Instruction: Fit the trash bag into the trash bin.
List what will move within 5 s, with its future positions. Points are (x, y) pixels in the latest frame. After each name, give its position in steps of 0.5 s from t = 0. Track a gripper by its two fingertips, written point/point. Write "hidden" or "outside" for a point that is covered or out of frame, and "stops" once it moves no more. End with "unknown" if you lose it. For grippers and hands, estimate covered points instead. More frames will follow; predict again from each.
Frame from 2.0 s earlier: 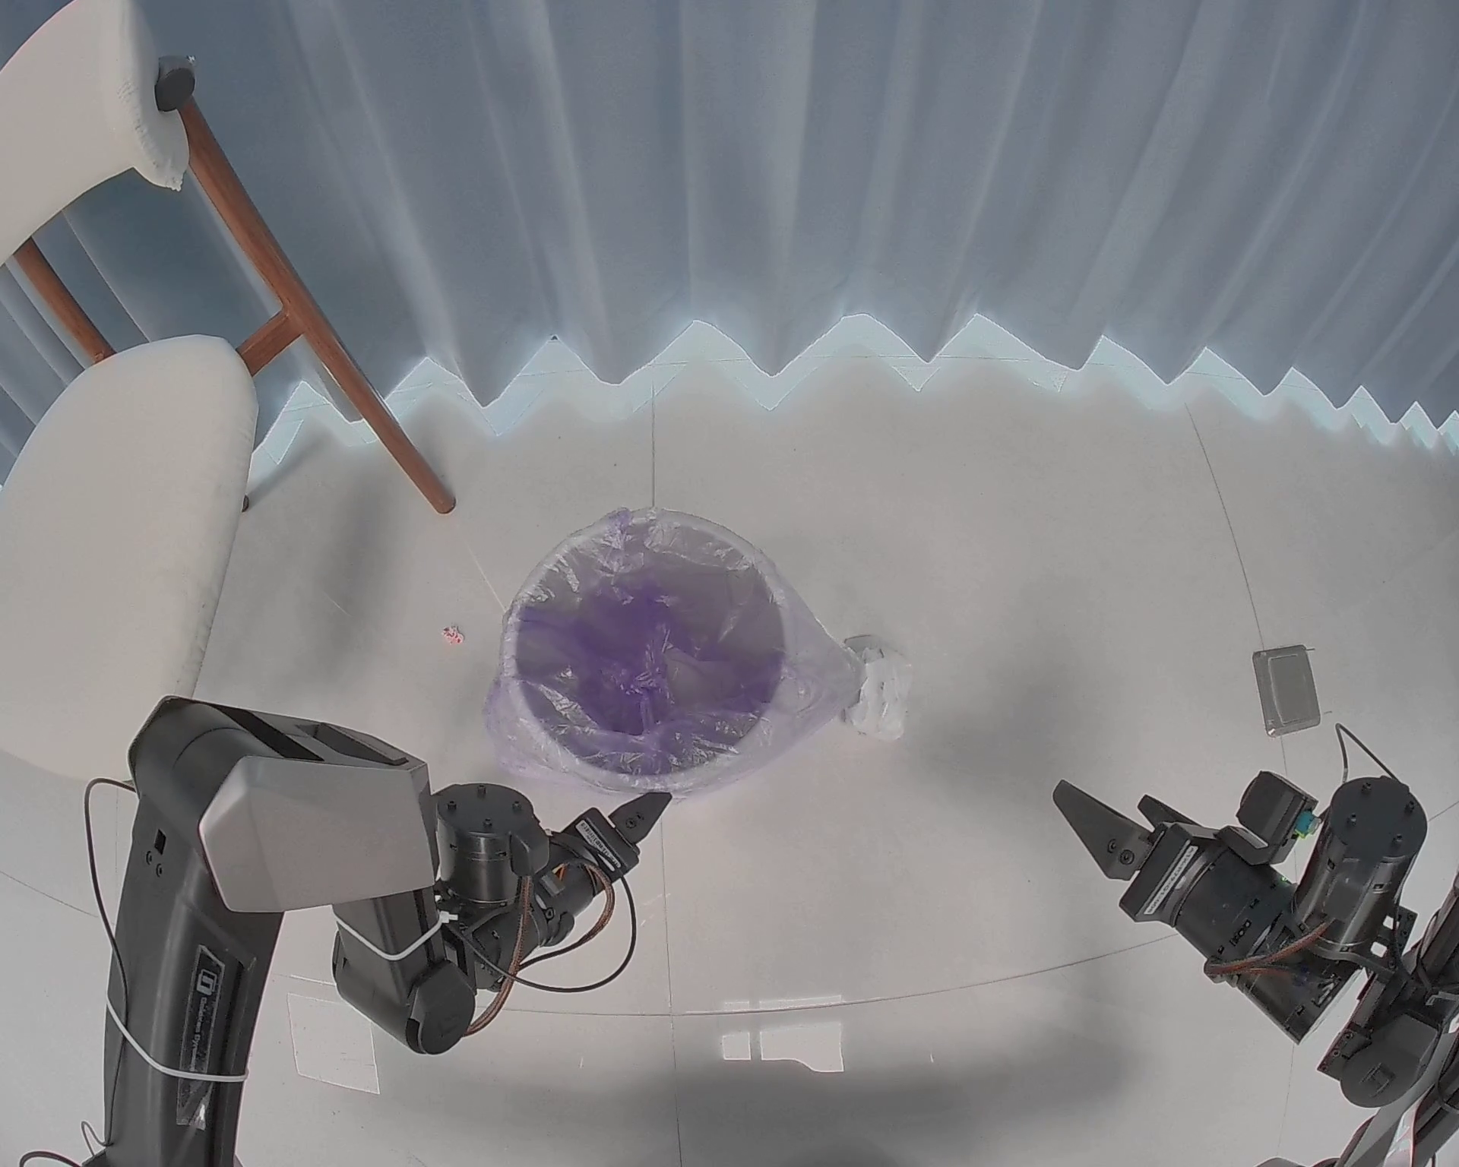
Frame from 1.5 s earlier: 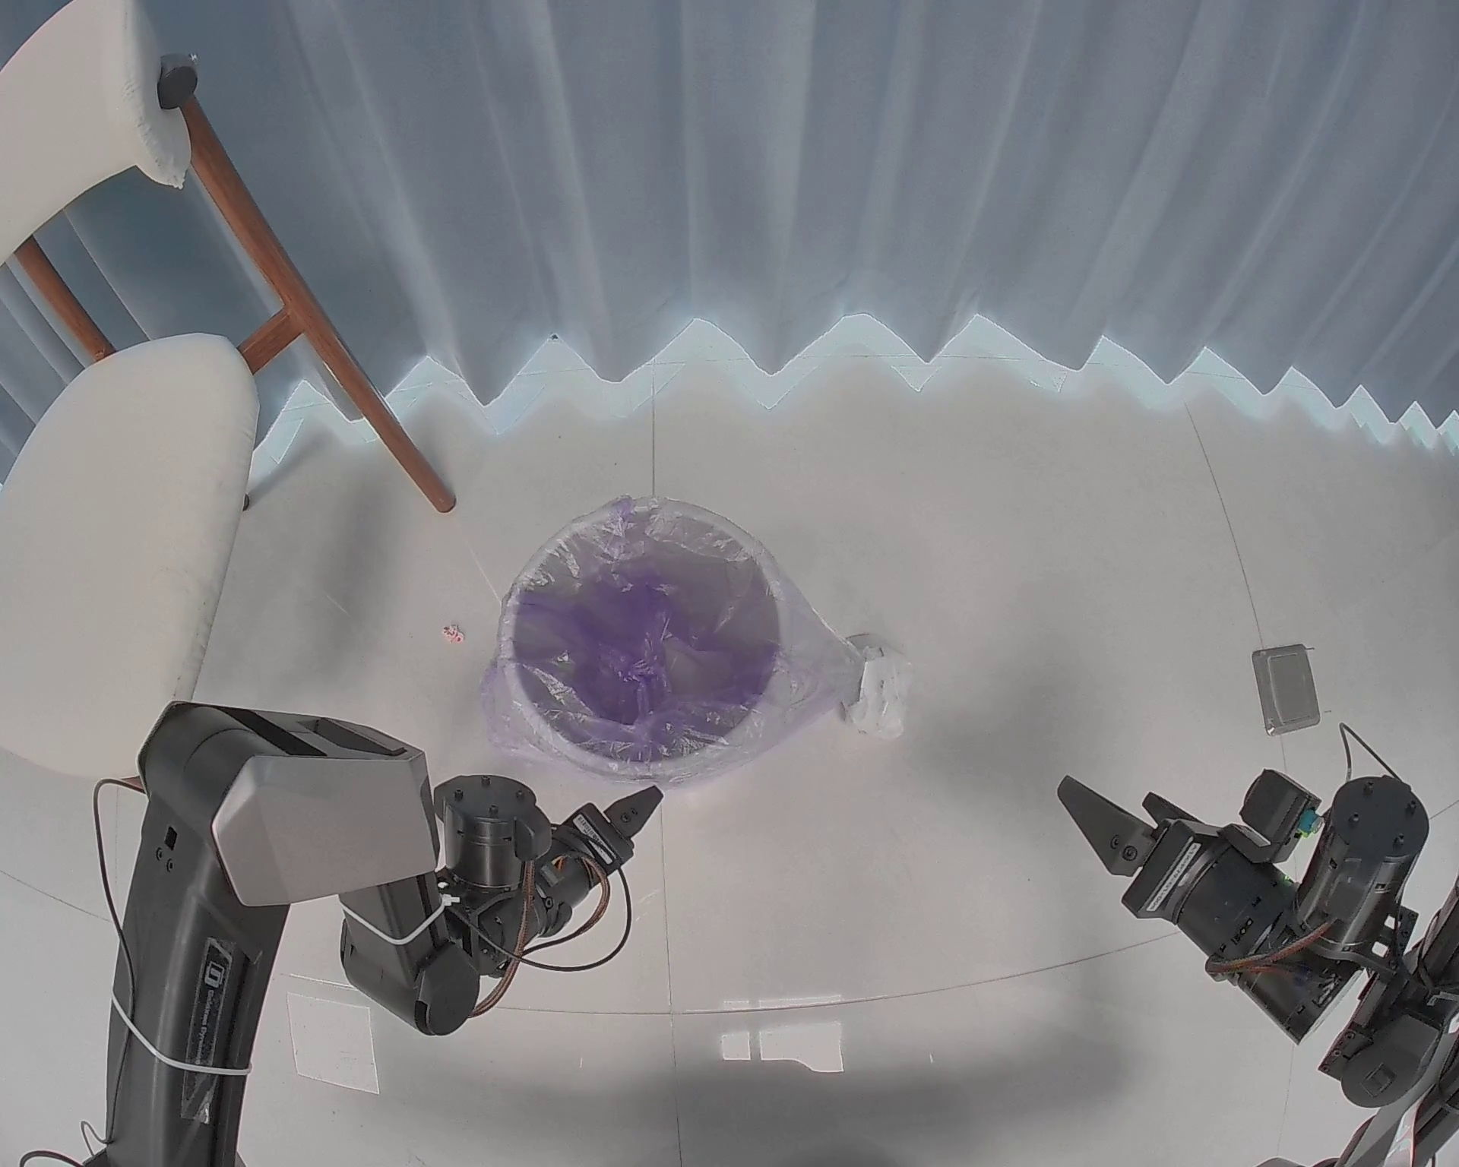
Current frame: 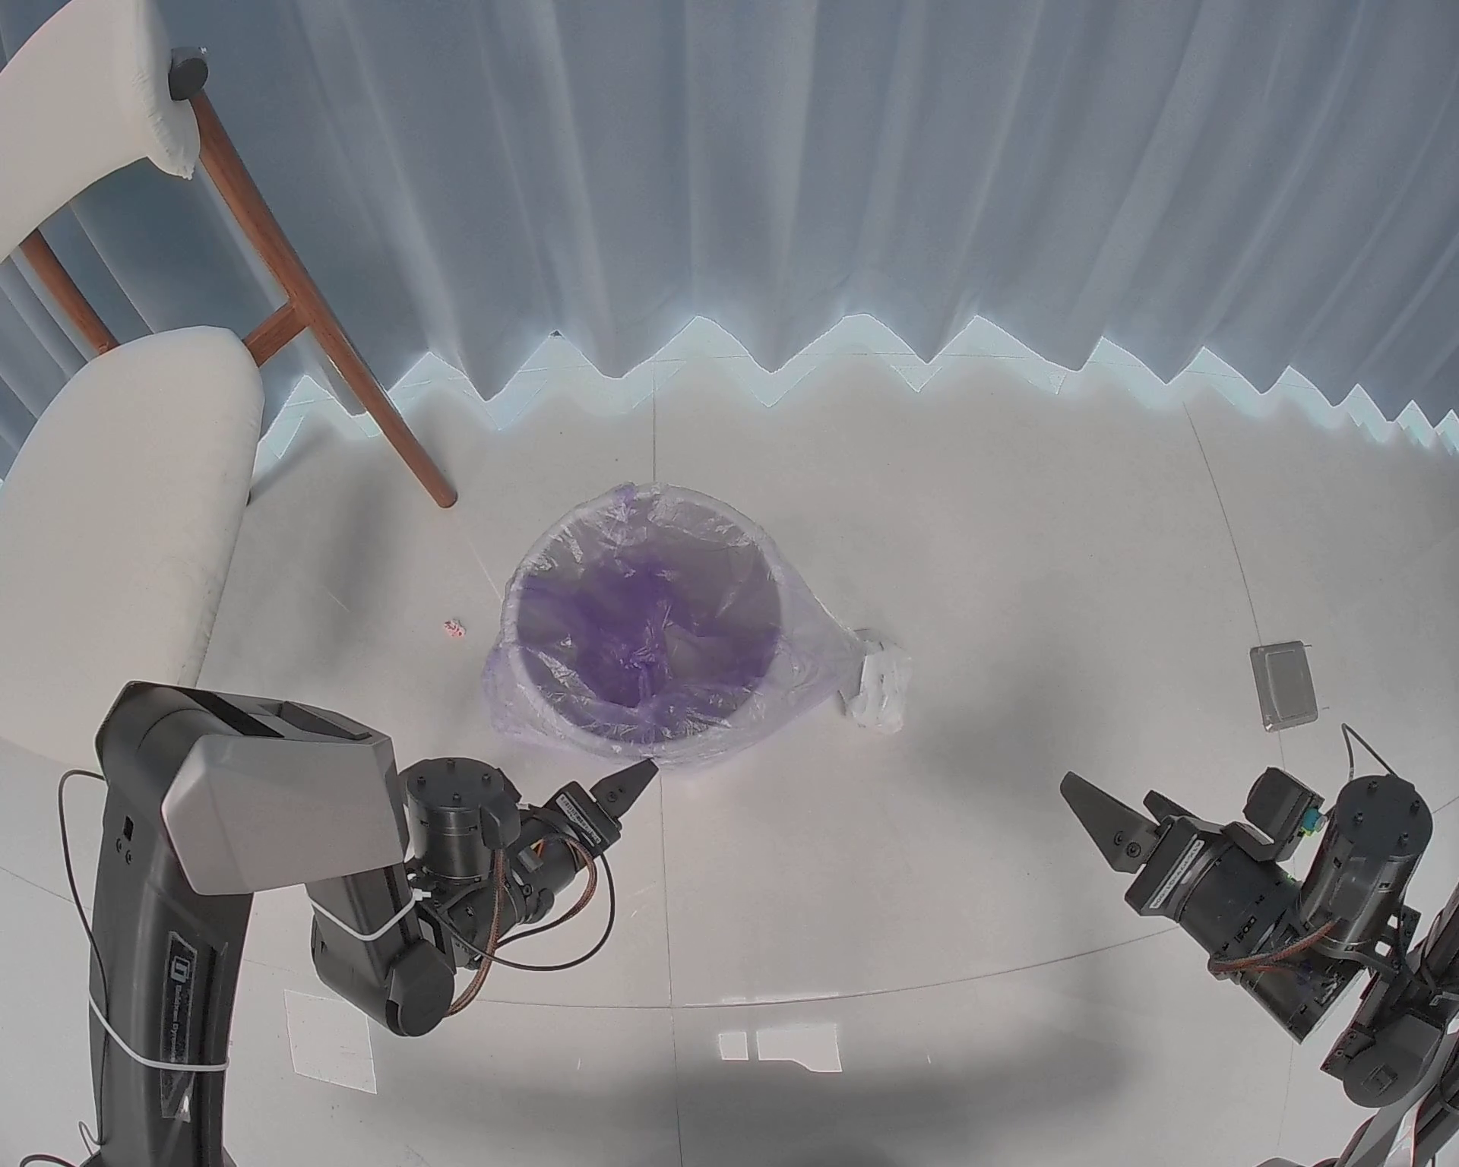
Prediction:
round trash bin: (647, 629) (647, 624) (647, 620) (648, 618) (650, 606) (651, 592) (651, 578) (652, 567) stops
translucent purple trash bag: (659, 634) (659, 629) (659, 625) (659, 622) (659, 611) (662, 599) (664, 588) stops
robot's left gripper: (588, 826)/(650, 771) (568, 816)/(626, 761) (564, 822)/(623, 765) (568, 830)/(627, 775) (580, 786)/(636, 731) (583, 775)/(637, 720) (584, 768)/(638, 713) (587, 769)/(640, 713) (589, 783)/(642, 728) (585, 797)/(645, 736) (504, 677)/(556, 594)
robot's right gripper: (1066, 792)/(1145, 810) (1066, 792)/(1145, 810) (1064, 795)/(1143, 813) (1057, 805)/(1137, 821) (1054, 808)/(1135, 824) (1057, 805)/(1137, 821) (1058, 803)/(1139, 820) (1057, 806)/(1138, 822) (1056, 810)/(1137, 825) (1054, 812)/(1135, 829) (1033, 839)/(1115, 853)

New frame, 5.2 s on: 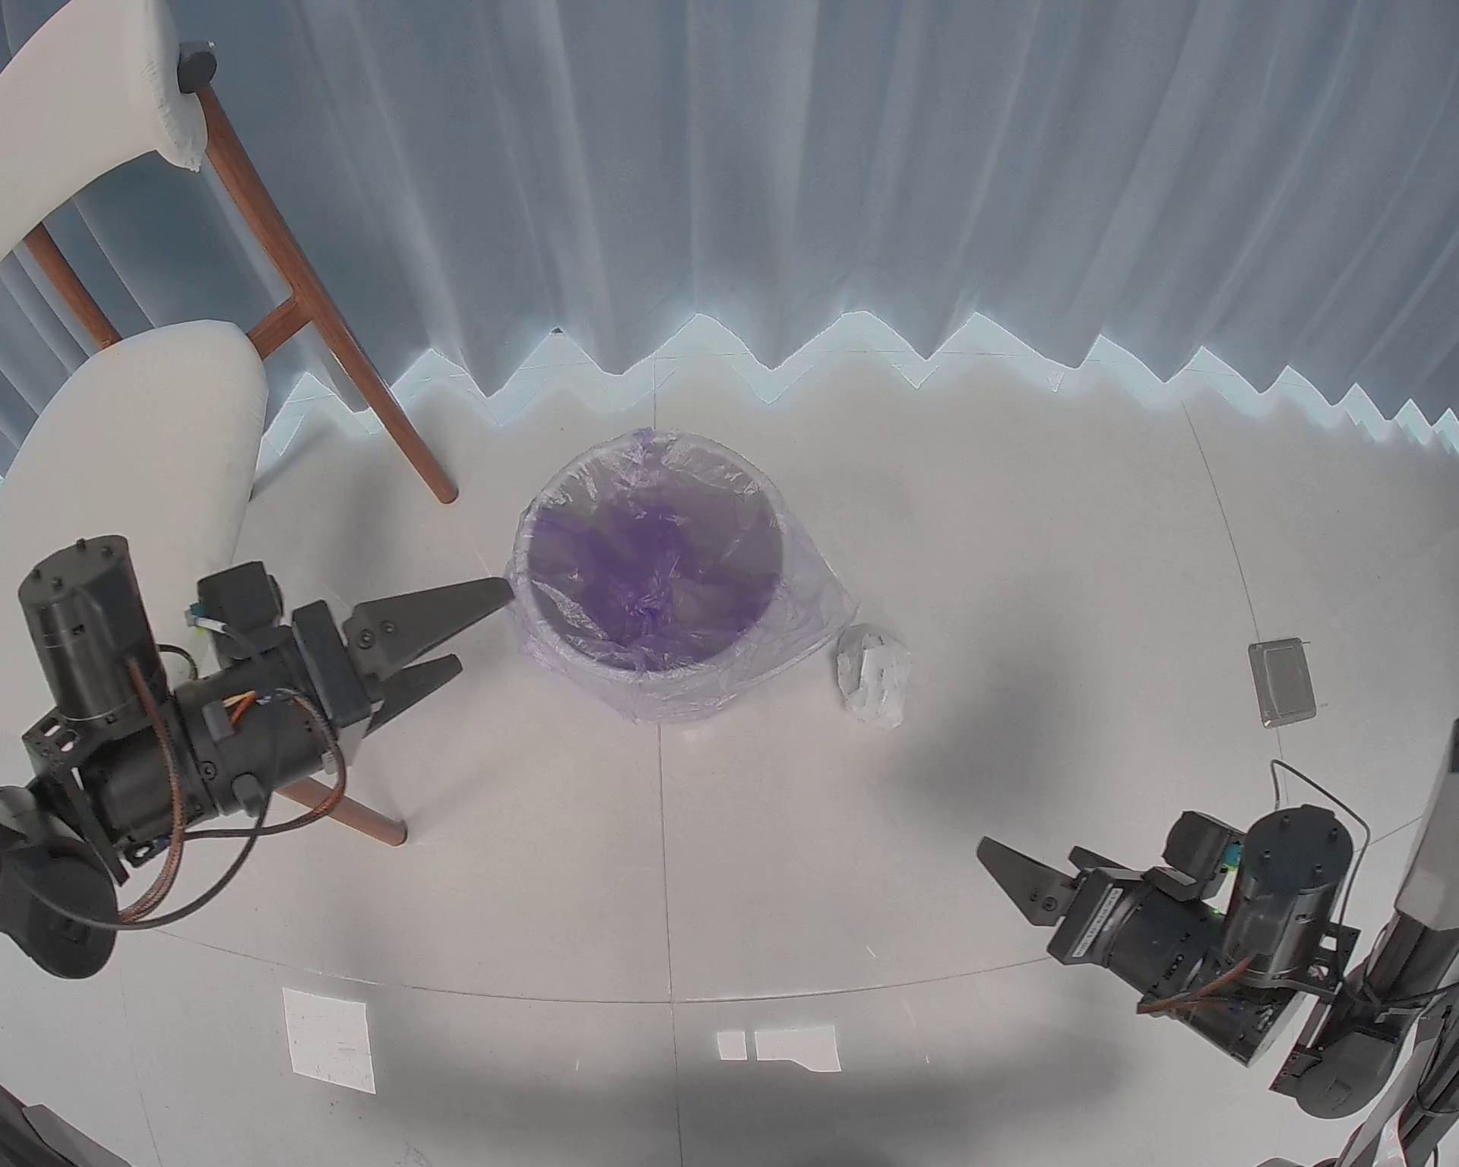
round trash bin: (652, 565) (650, 636) (652, 663) stops
translucent purple trash bag: (666, 579) (663, 640) (663, 668) stops
crumpled white paper: (873, 675) (878, 727) (882, 752) (882, 752) (882, 752) (882, 752) (882, 752) (882, 752) (882, 752) (898, 744) (938, 757)
robot's left gripper: (458, 666)/(505, 598) (377, 609)/(402, 535) (247, 596)/(270, 492) (173, 562)/(191, 449) (162, 565)/(182, 453) (184, 590)/(206, 483) (189, 614)/(216, 525) (161, 597)/(196, 518) (147, 600)/(187, 528) (131, 614)/(171, 544) (125, 633)/(169, 579)
robot's right gripper: (984, 855)/(1071, 865) (909, 791)/(989, 823) (854, 689)/(928, 735) (824, 699)/(898, 742) (781, 732)/(860, 767) (854, 693)/(935, 731) (887, 765)/(977, 757) (851, 793)/(938, 773) (832, 782)/(917, 760) (882, 760)/(890, 758) (938, 791)/(946, 789)

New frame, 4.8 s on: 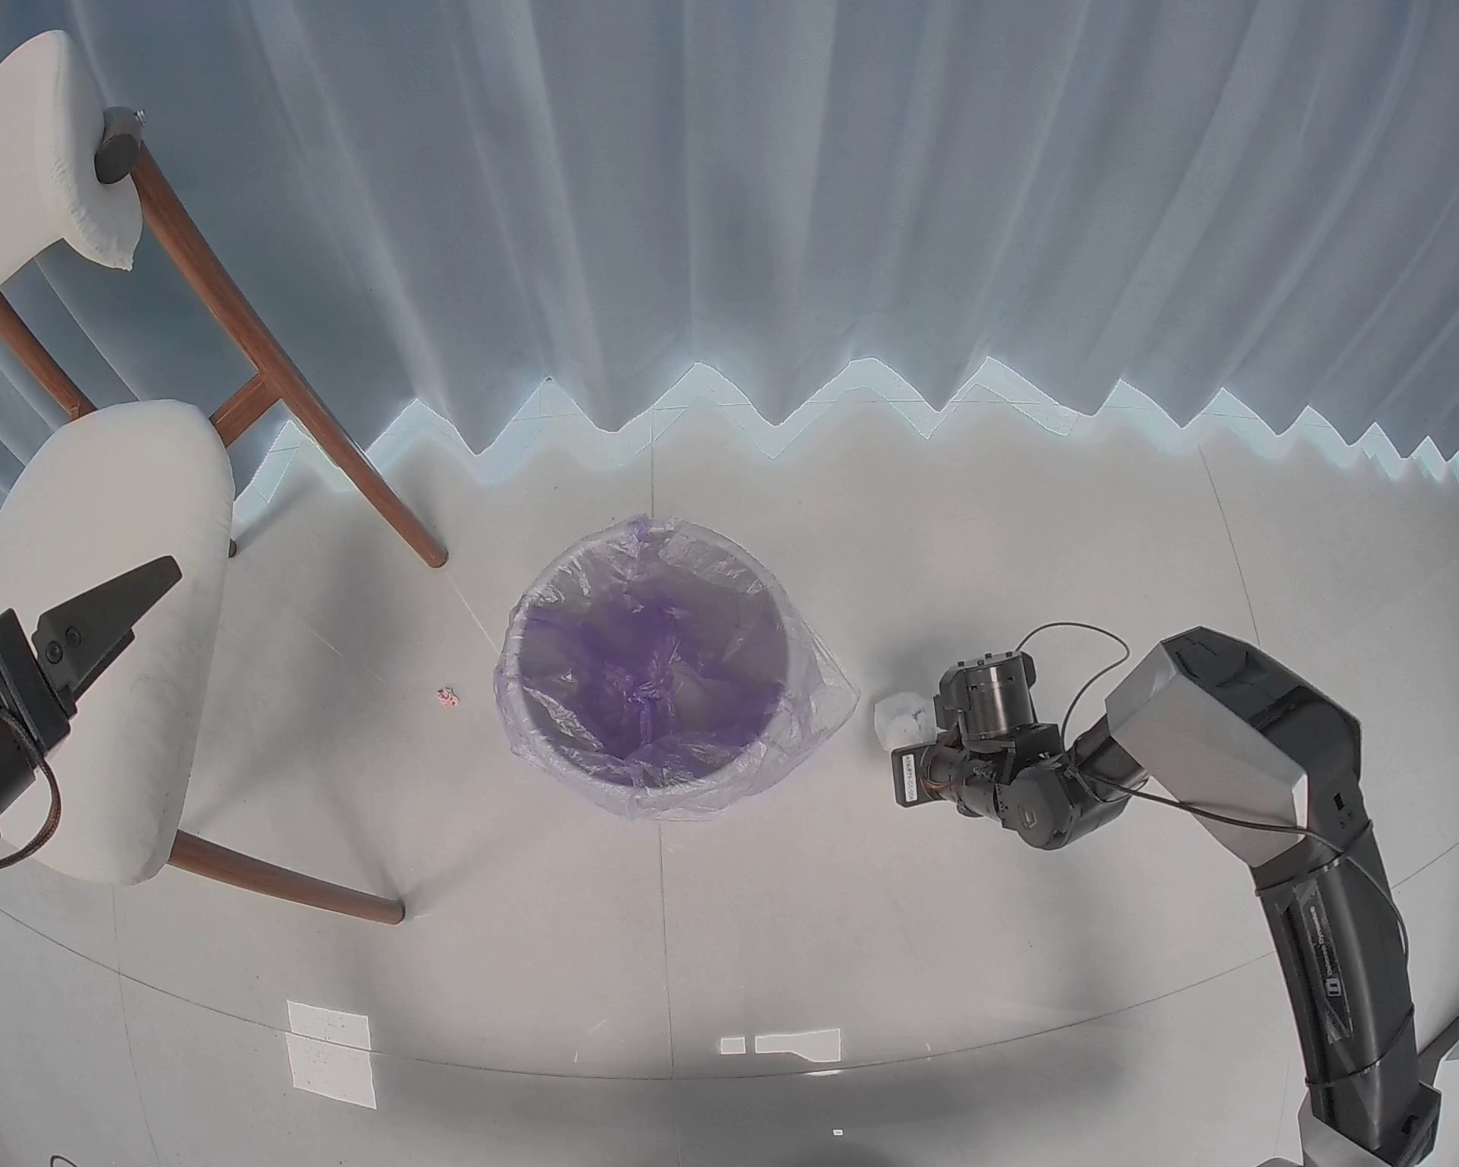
round trash bin: (652, 663) (652, 663) (651, 719) (663, 812) (727, 905) (756, 918) (761, 925) (766, 922) stops
translucent purple trash bag: (663, 670) (663, 670) (661, 723) (671, 812) (729, 905) (756, 918) (761, 925) (766, 921) stops
crumpled white paper: (914, 736) (958, 768) (876, 757) (770, 780) (732, 850) (764, 889) (768, 909) (755, 922) stops
robot's left gripper: (130, 630)/(172, 573) (116, 640)/(160, 589) (102, 661)/(146, 608) (88, 660)/(129, 608) (83, 672)/(122, 623) (115, 714)/(144, 692) (120, 730)/(151, 711) (118, 737)/(148, 721) (116, 755)/(145, 744) (92, 795)/(123, 796) (92, 872)/(124, 913)
robot's right gripper: (910, 761)/(918, 760) (962, 805)/(970, 802) (894, 801)/(902, 795) (761, 820)/(770, 811) (739, 887)/(747, 879) (786, 919)/(794, 912) (774, 941)/(782, 934) (749, 966)/(785, 939) (736, 929)/(831, 865) (925, 726)/(1029, 691) (1269, 630)/(1338, 628)

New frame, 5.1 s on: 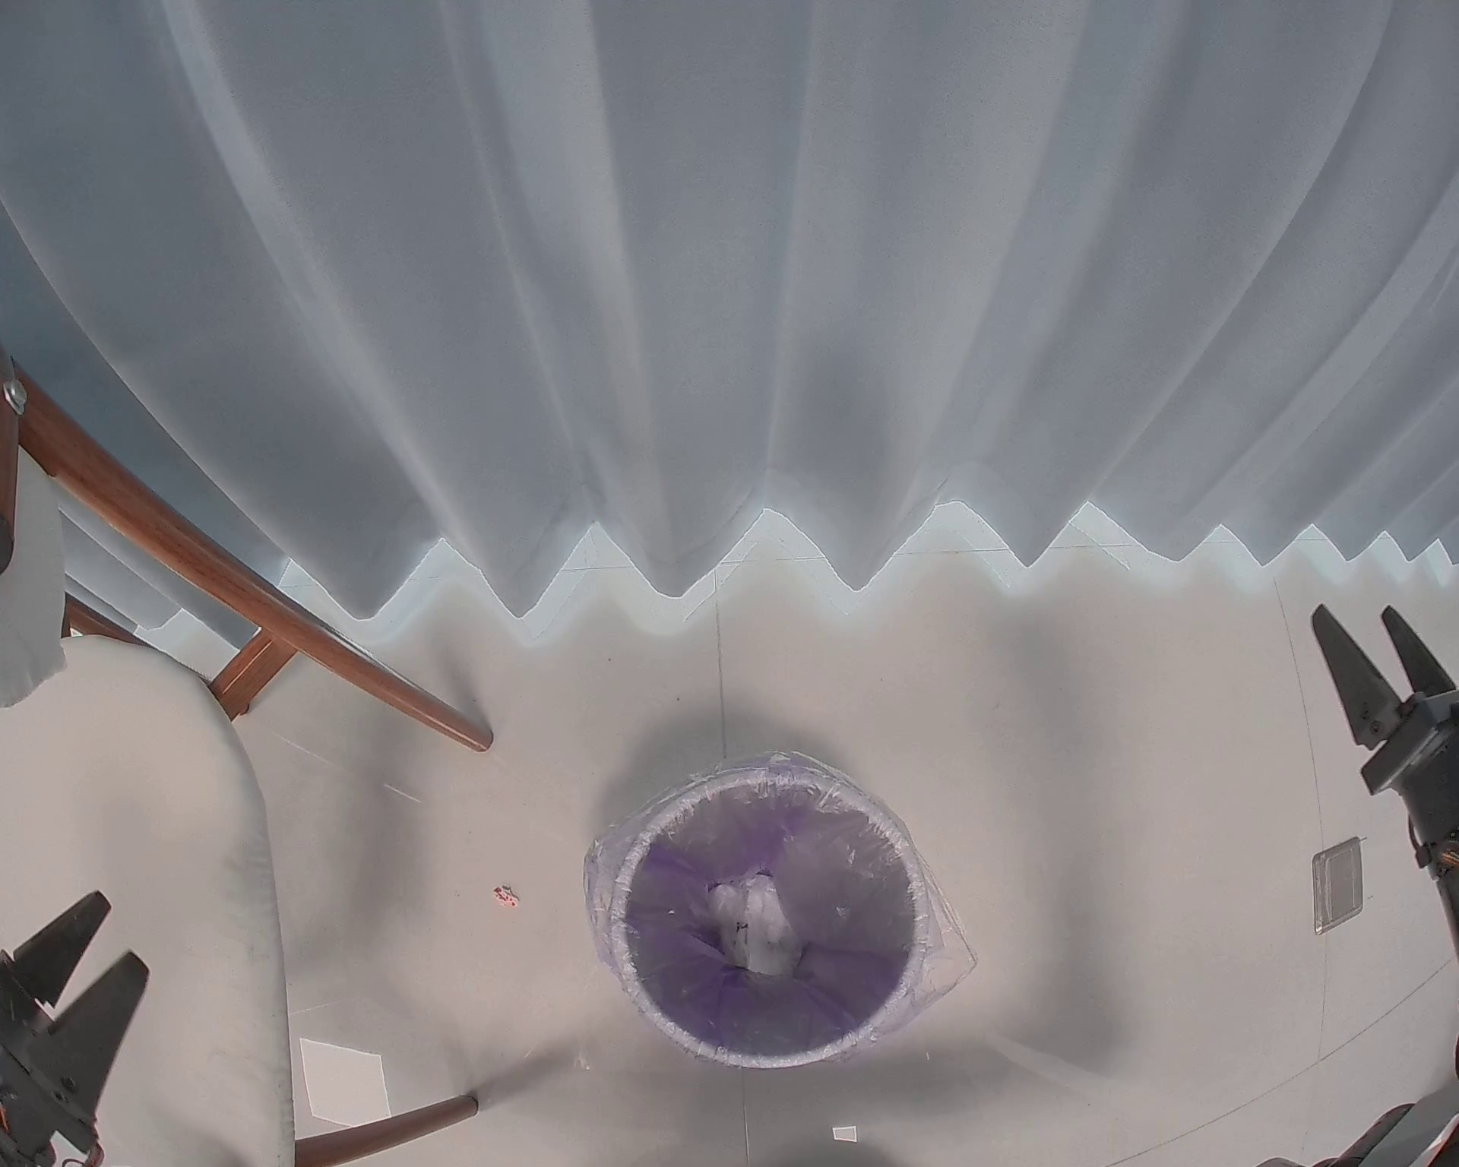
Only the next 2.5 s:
robot's left gripper: (103, 898)/(137, 961) (143, 1005)/(224, 1101) (87, 984)/(186, 1048) (103, 1002)/(215, 1073) stops
robot's right gripper: (1318, 625)/(1381, 624) (1407, 747)/outside (1385, 952)/outside (1337, 1019)/(1410, 936) (1371, 971)/(1440, 921) (1351, 1002)/(1427, 933)

